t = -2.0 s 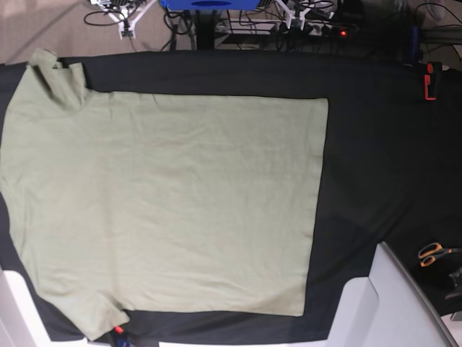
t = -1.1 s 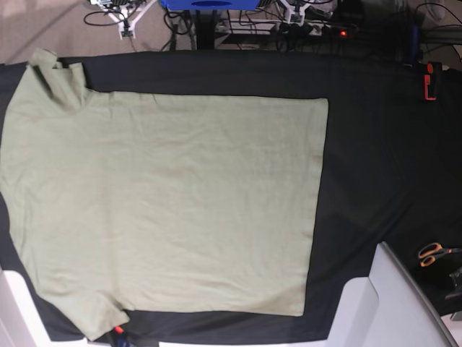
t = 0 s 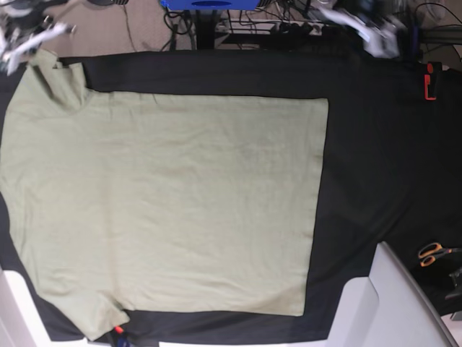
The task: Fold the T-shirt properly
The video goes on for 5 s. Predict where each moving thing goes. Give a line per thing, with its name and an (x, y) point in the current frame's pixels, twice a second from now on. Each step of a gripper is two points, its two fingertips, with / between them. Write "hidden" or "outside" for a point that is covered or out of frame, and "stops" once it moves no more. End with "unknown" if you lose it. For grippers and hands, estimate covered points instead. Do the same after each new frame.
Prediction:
light green T-shirt: (157, 199) (157, 199) (157, 199) (157, 199) (157, 199) (157, 199) (157, 199) (155, 200) (153, 202) (153, 211) (156, 224)
robot's left gripper: (350, 64)/(350, 64) (387, 107)/(371, 107) (389, 98)/(374, 100) (386, 109)/(371, 111) (341, 97)/(323, 100) (326, 105)/(310, 110) (310, 111)/(309, 111) (304, 117)/(303, 117) (304, 156)/(303, 156) (300, 177)/(299, 177) (295, 192)/(294, 192)
robot's right gripper: (34, 57)/(32, 57) (12, 106)/outside (33, 99)/(13, 82) (37, 89)/(33, 85) (35, 83)/(34, 83) (34, 82)/(34, 82) (36, 80)/(36, 80) (26, 97)/(26, 97) (21, 135)/(21, 135) (25, 167)/(25, 167) (31, 193)/(30, 192)

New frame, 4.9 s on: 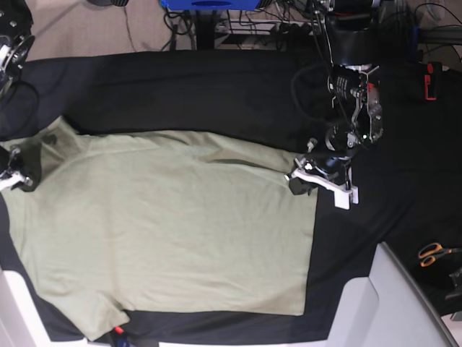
light green T-shirt: (156, 223) (156, 229) (156, 233) (156, 236) (156, 237) (157, 237) (157, 237) (157, 237) (157, 237) (157, 238) (157, 230)
robot's left gripper: (296, 191)/(295, 192) (301, 203)/(300, 203) (306, 210)/(306, 211) (303, 212)/(303, 213) (317, 231)/(297, 246) (355, 173)/(321, 188) (346, 157)/(312, 171) (344, 152)/(312, 168) (329, 165)/(304, 189) (319, 186)/(295, 211) (296, 189)/(296, 190)
robot's right gripper: (31, 192)/(31, 192) (23, 204)/(23, 204) (24, 218)/(23, 218) (18, 224)/(17, 223) (17, 242)/(3, 222) outside (3, 177)/(3, 153) (13, 169)/(13, 165) stops

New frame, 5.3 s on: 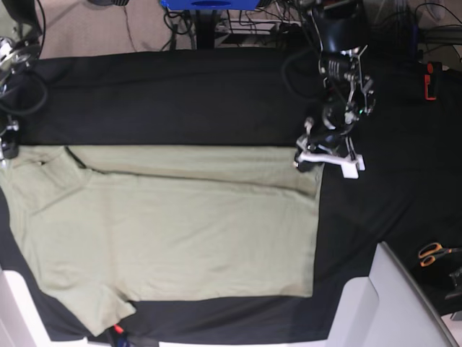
light green T-shirt: (158, 224) (172, 181) (175, 171) (179, 161) (181, 153) stops
robot's left gripper: (303, 168)/(303, 169) (325, 113)/(324, 113) (336, 87)/(335, 87) (337, 84)/(336, 85) (367, 77)/(338, 91) (425, 118)/(398, 127) (419, 119)/(400, 125) (419, 121)/(400, 127) (414, 123)/(396, 130) (407, 125)/(388, 132) (403, 124)/(384, 130)
robot's right gripper: (8, 158)/(8, 158) (14, 116)/(14, 116) (19, 91)/(19, 90) (21, 83)/(21, 82) (3, 87)/outside (7, 199)/outside (32, 203)/(18, 195) (40, 195)/(38, 195) (47, 196)/(46, 196) (57, 167)/(56, 167) (60, 191)/(33, 184)

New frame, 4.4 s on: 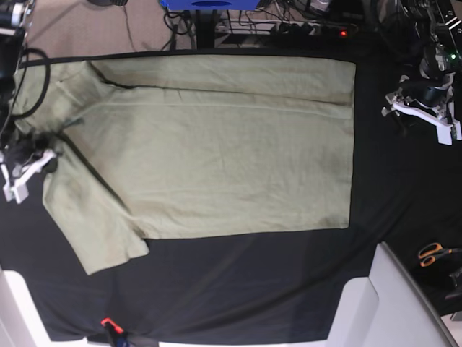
robot's left gripper: (413, 127)/(395, 134) (402, 126)/(384, 132) (403, 123)/(384, 129) (399, 153)/(380, 164) (361, 168)/(337, 183) (339, 168)/(338, 169) (350, 162)/(349, 162) (352, 156)/(351, 156) (391, 167)/(369, 183) (362, 187)/(340, 202) (357, 196)/(349, 201)
robot's right gripper: (52, 173)/(51, 173) (62, 180)/(35, 174) (63, 200)/(41, 191) (55, 190)/(54, 189) stops

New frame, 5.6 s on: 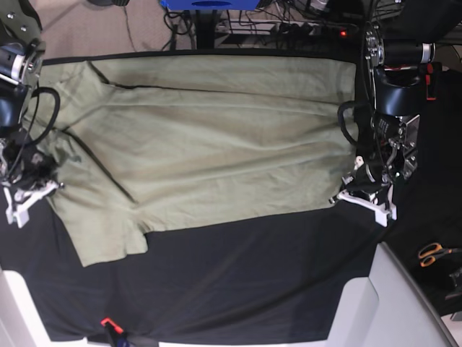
light green T-shirt: (178, 145) (178, 146) (177, 147) (176, 147) (176, 147) (176, 147) (174, 142) (172, 131) (172, 125) stops
robot's left gripper: (346, 199)/(346, 200) (347, 228)/(346, 228) (345, 225)/(344, 225) (338, 232)/(337, 233) (339, 230)/(338, 230) (333, 208)/(332, 208) (339, 187)/(338, 187) (363, 169)/(362, 169) (357, 160)/(356, 160) stops
robot's right gripper: (52, 195)/(51, 195) (60, 217)/(59, 217) (56, 229)/(55, 229) (43, 238)/(42, 238) (50, 241)/(49, 241) (52, 216)/(51, 216) (53, 211)/(52, 211) (40, 195)/(39, 195) (45, 172)/(28, 175) (69, 205)/(41, 211) (58, 201)/(53, 202)

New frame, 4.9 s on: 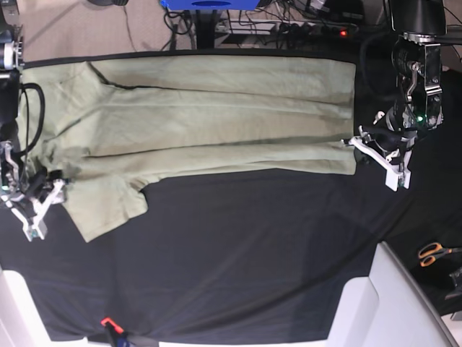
light green T-shirt: (172, 124) (172, 124) (172, 123) (174, 120) (175, 119) (174, 118) (175, 116) (176, 115) stops
robot's left gripper: (359, 161)/(358, 161) (359, 161)/(358, 161) (361, 162)/(360, 162) (357, 156)/(355, 156) (356, 165)/(355, 164) (353, 148)/(352, 148) (352, 137)/(351, 137) (349, 120)/(348, 120) (349, 109)/(348, 109) stops
robot's right gripper: (66, 202)/(46, 205) (54, 205)/(54, 205) (44, 196)/(43, 196) (37, 159)/(36, 159) (36, 144)/(35, 144) (35, 146)/(34, 146) (24, 145)/(24, 145) (25, 137)/(24, 137) (30, 126)/(29, 126) (39, 113)/(39, 113) (40, 108)/(39, 108)

